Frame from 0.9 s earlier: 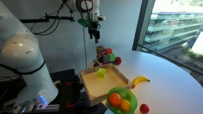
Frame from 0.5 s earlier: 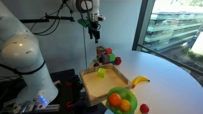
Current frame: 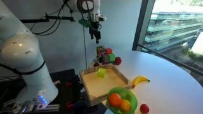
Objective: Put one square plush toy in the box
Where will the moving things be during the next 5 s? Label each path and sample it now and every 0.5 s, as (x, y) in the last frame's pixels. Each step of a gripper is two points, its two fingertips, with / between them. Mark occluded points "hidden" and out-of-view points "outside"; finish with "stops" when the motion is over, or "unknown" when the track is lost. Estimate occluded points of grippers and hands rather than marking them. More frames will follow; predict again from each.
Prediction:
multicolored plush picture cube: (101, 52) (101, 52) (101, 52) (101, 52) (102, 52) (102, 50) (103, 47) (105, 50) (106, 58) (106, 66) (110, 72)
gripper: (97, 43)/(92, 40) (100, 45)/(96, 42) (104, 46)/(99, 43) (104, 49)/(100, 45) (104, 50)/(101, 47) (104, 49)/(102, 47) (105, 44)/(103, 43) (106, 48)/(106, 46) (107, 56)/(107, 54) (106, 64)/(107, 62) (110, 70)/(111, 67)

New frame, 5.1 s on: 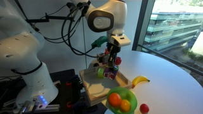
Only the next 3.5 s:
multicolored plush picture cube: (111, 72) (115, 72) (114, 77) (113, 79) stops
gripper: (111, 70)/(112, 67) (115, 70)/(117, 67) (115, 71)/(117, 65) (112, 68)/(115, 60) (106, 62)/(107, 55) (99, 54)/(99, 48) (98, 48)/(98, 43) (99, 45)/(98, 40)

